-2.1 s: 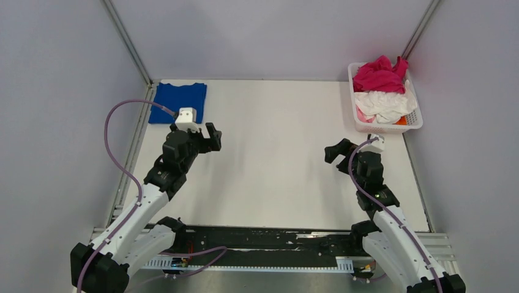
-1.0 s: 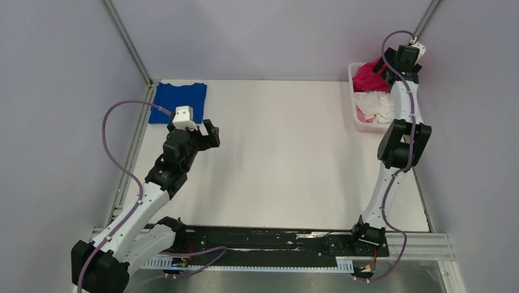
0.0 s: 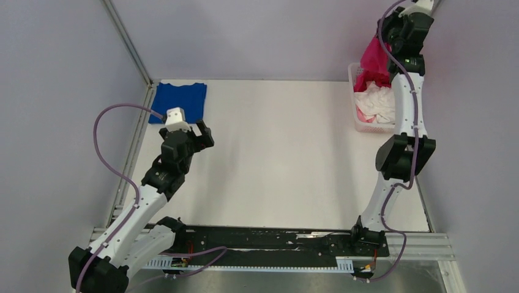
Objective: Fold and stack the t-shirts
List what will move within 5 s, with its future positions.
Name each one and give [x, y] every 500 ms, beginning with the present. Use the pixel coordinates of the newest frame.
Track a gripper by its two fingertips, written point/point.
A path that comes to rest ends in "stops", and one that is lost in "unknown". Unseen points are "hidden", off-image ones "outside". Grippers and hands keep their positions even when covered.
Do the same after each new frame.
crimson t-shirt: [378, 62] [306, 81] [269, 132] [278, 154] [278, 154] [279, 154] [280, 155] [279, 151] [275, 135] [274, 140] [272, 160]
robot's left gripper: [186, 134]/[209, 128] [183, 137]/[206, 130] [182, 141]/[204, 132] [202, 152]/[223, 145] [210, 157]/[226, 151] [225, 160]/[225, 160] [224, 149]/[224, 149] [223, 147]/[223, 147] [202, 118]/[202, 118] [168, 115]/[168, 115] [187, 136]/[197, 130]
robot's right gripper: [381, 21]/[381, 22] [307, 13]/[308, 13] [314, 97]/[317, 97] [332, 130]/[353, 141] [334, 135]/[355, 146] [340, 138]/[361, 150] [338, 135]/[354, 145] [341, 144]/[342, 144] [362, 111]/[362, 111] [380, 111]/[381, 111] [341, 121]/[352, 127]

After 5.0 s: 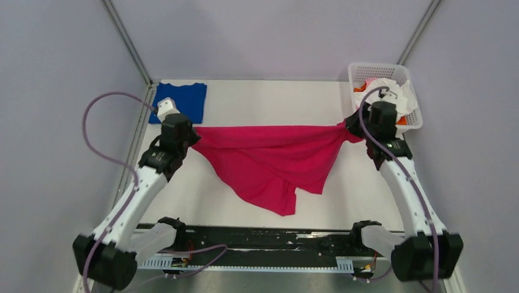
crimson t-shirt: [272, 159] [273, 163] [273, 163] [273, 163] [273, 163] [273, 163] [273, 163] [267, 154] [267, 142] [284, 158] [276, 168]
robot's left gripper: [189, 131]/[194, 128] [188, 148]/[207, 136] [193, 162]/[209, 151] [196, 154]/[206, 146] [202, 145]/[202, 145] [201, 140]/[201, 140] [201, 141]/[201, 141] [198, 127]/[198, 127] [173, 85]/[173, 85] [139, 99]/[139, 99] [175, 99]/[175, 99]
robot's right gripper: [347, 119]/[352, 122] [332, 127]/[353, 139] [325, 149]/[344, 162] [324, 159]/[344, 171] [314, 171]/[334, 179] [307, 190]/[322, 195] [312, 187]/[313, 187] [335, 139]/[336, 140] [388, 90]/[389, 91] [447, 110]/[448, 110] [387, 109]/[388, 110]

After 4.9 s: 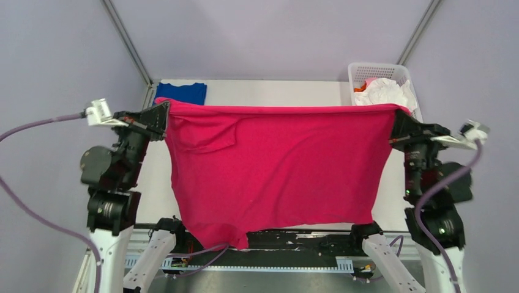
crimson t-shirt: [277, 168] [271, 169] [273, 154] [273, 152] [273, 153] [273, 157] [269, 173] stops
robot's left gripper: [167, 99]/[167, 99] [206, 125]/[206, 125] [212, 104]/[212, 104] [204, 98]/[220, 88] [218, 145]/[236, 136] [214, 167]/[232, 157] [206, 182]/[225, 172] [210, 148]/[223, 140] [212, 146]/[220, 142] [211, 148]/[219, 144] [215, 146]/[216, 146]
robot's right gripper: [399, 109]/[400, 109] [353, 125]/[353, 125] [349, 103]/[349, 103] [335, 85]/[354, 95] [312, 129]/[332, 137] [312, 162]/[331, 173] [309, 179]/[329, 190] [313, 148]/[332, 159] [320, 147]/[339, 159] stops

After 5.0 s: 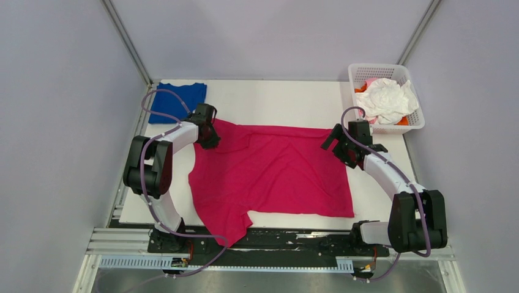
crimson t-shirt: [268, 174] [268, 174] [268, 173] [267, 167] [268, 160] stops
robot's left gripper: [216, 146]/[216, 146] [221, 138]/[221, 138] [227, 116]/[227, 116] [227, 93]/[227, 93] [222, 93]/[233, 78] [215, 94]/[229, 80] [214, 101]/[230, 90] [210, 114]/[228, 104] [206, 130]/[224, 121] [211, 133]/[229, 125] [211, 128]/[229, 120]
robot's right gripper: [322, 146]/[341, 159] [325, 139]/[343, 152] [320, 126]/[336, 138] [321, 112]/[335, 126] [321, 105]/[335, 119] [321, 96]/[334, 110] [320, 94]/[335, 105] [318, 92]/[335, 101] [317, 99]/[335, 105] [305, 120]/[325, 125] [309, 123]/[329, 128]

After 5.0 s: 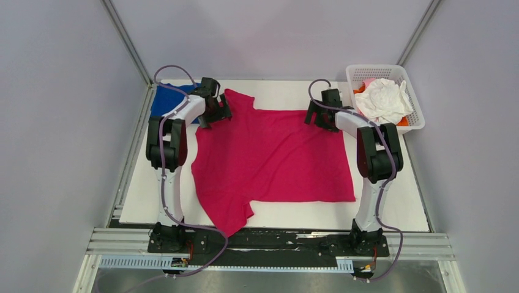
robot's left gripper: [211, 128]/[229, 120] [211, 120]/[228, 111] [213, 122]/[231, 115] [216, 150]/[238, 146] [216, 216]/[233, 217] [223, 219]/[231, 220] [229, 221]/[229, 221] [225, 227]/[225, 227] [226, 229]/[226, 229] [225, 231]/[225, 231] [248, 211]/[248, 211]
robot's right gripper: [309, 122]/[329, 128] [313, 111]/[332, 118] [314, 110]/[333, 117] [314, 120]/[335, 129] [328, 133]/[347, 146] [331, 139]/[350, 153] [347, 165]/[360, 184] [343, 185]/[350, 197] [344, 188]/[346, 190] [345, 193]/[345, 193] [341, 187]/[341, 188]

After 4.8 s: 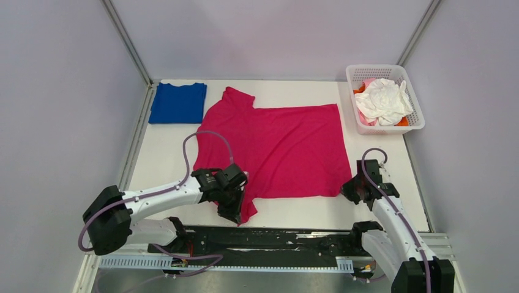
crimson t-shirt: [268, 154] [270, 149] [272, 144] [272, 139] [271, 137] [271, 137] stops
robot's left gripper: [240, 222]/[240, 222] [248, 180]/[248, 180] [235, 157]/[235, 157] [227, 141]/[227, 141] [226, 130]/[226, 130] [217, 121]/[234, 119] [223, 162]/[242, 159] [206, 158]/[225, 153] [191, 159]/[211, 152] [186, 156]/[205, 146] [206, 149]/[225, 141]
robot's right gripper: [342, 191]/[342, 191] [340, 178]/[340, 179] [341, 166]/[342, 167] [341, 157]/[342, 158] [343, 147]/[344, 148] [336, 128]/[352, 145] [312, 144]/[329, 157] [315, 147]/[332, 159] [318, 145]/[335, 159] [321, 145]/[338, 158] [320, 138]/[337, 150]

